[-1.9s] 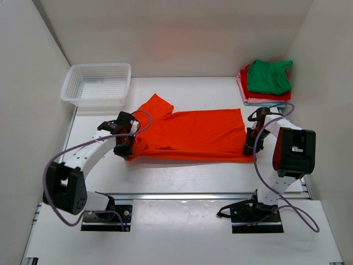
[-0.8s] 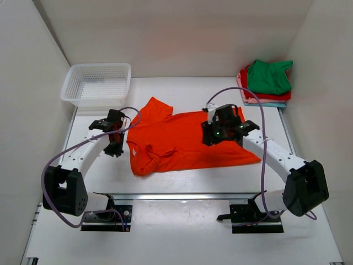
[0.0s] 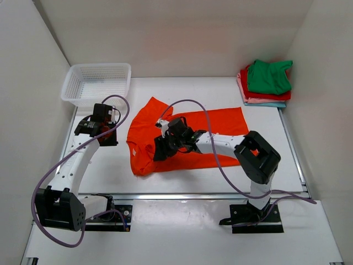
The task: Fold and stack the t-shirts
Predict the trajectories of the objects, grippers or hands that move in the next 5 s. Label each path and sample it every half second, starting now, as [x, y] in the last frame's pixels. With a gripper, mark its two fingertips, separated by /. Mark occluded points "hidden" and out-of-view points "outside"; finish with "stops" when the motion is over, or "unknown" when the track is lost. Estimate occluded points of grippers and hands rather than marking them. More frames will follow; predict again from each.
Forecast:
orange t-shirt: [186, 139] [186, 139] [186, 139] [186, 140] [186, 141] [185, 145] stops
robot's left gripper: [109, 144]/[113, 144] [109, 142]/[114, 142] [111, 145]/[116, 145] [133, 161]/[134, 161] [139, 161]/[139, 161] [125, 164]/[125, 164] [123, 143]/[126, 143] [141, 108]/[148, 107] [154, 103]/[162, 102] [158, 106]/[158, 106] [148, 106]/[159, 105]
robot's right gripper: [153, 160]/[159, 157] [150, 162]/[151, 162] [147, 134]/[151, 134] [189, 142]/[195, 141] [215, 147]/[222, 147] [211, 161]/[218, 161] [220, 140]/[227, 141] [227, 126]/[235, 128] [237, 119]/[245, 122] [237, 121]/[247, 126] [236, 122]/[246, 127]

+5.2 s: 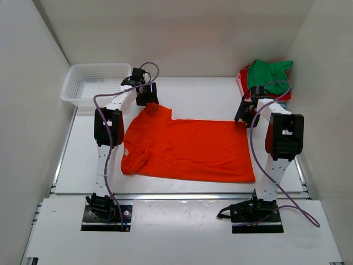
orange t-shirt: [184, 147] [184, 147] [184, 147] [184, 147] [185, 148] [185, 152] [185, 157] [185, 158] [185, 158] [192, 153] [189, 145]
robot's left gripper: [148, 105]/[158, 103] [146, 95]/[157, 93] [152, 104]/[155, 104] [155, 105]/[155, 105] [147, 110]/[147, 110] [139, 139]/[139, 139] [132, 145]/[132, 145] [131, 154]/[131, 154] [140, 149]/[141, 149] [152, 149]/[152, 149] [176, 108]/[176, 108]
robot's right gripper: [236, 122]/[246, 127] [238, 123]/[248, 128] [240, 123]/[251, 128] [243, 123]/[245, 124] [243, 122]/[244, 122] [244, 134]/[245, 135] [249, 145]/[250, 145] [249, 154]/[251, 155] [240, 144]/[247, 146] [230, 158]/[234, 160] [195, 171]/[198, 172]

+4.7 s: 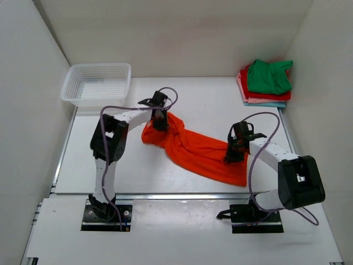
orange t-shirt: [196, 150] [184, 142] [177, 135] [176, 134] [176, 134] [176, 134] [177, 135] [178, 137] [178, 130] [179, 125] [179, 124]
robot's left gripper: [165, 131]/[165, 131] [172, 105]/[172, 105] [173, 88]/[173, 88] [166, 102]/[166, 102] [154, 150]/[159, 149] [153, 174]/[159, 173] [165, 182]/[165, 182] [158, 186]/[158, 186] [158, 150]/[158, 150] [152, 124]/[157, 122] [154, 156]/[161, 155]
robot's right gripper: [224, 160]/[228, 162] [187, 171]/[190, 172] [175, 164]/[178, 163] [195, 153]/[200, 153] [201, 166]/[207, 166] [197, 176]/[204, 176] [197, 180]/[199, 180] [197, 195]/[199, 195] [199, 150]/[200, 150] [199, 125]/[206, 126] [201, 153]/[210, 155]

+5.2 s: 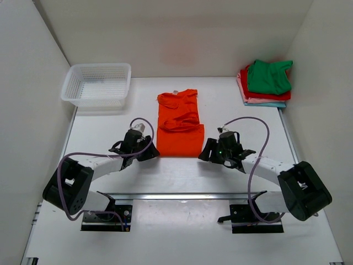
orange t-shirt: [179, 124] [178, 129] [176, 140] [176, 132] [177, 121] [177, 119] [174, 122] [182, 120] [208, 105] [246, 87] [267, 75]
robot's left gripper: [152, 155]/[159, 153] [161, 151]/[161, 151] [155, 165]/[155, 165] [152, 135]/[152, 135] [143, 107]/[147, 103] [162, 115]/[165, 113] [159, 129]/[160, 127] [156, 131]/[158, 129] [153, 133]/[154, 132] stops
robot's right gripper: [199, 156]/[208, 158] [196, 155]/[198, 155] [197, 175]/[198, 175] [197, 130]/[198, 130] [201, 101]/[209, 104] [195, 113]/[208, 117] [177, 119]/[186, 123] [180, 122]/[182, 122] [214, 103]/[216, 102] [253, 77]/[255, 76] [273, 73]/[275, 72]

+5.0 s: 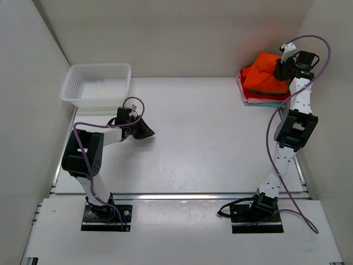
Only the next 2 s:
robot's left gripper: [153, 134]/[154, 133] [157, 139]/[158, 138] [157, 139]/[158, 138] [156, 145]/[160, 142] [145, 150]/[157, 146]
robot's right gripper: [273, 73]/[275, 72] [272, 74]/[275, 73] [269, 74]/[284, 66] [293, 55]/[316, 50] [217, 103]/[238, 96]

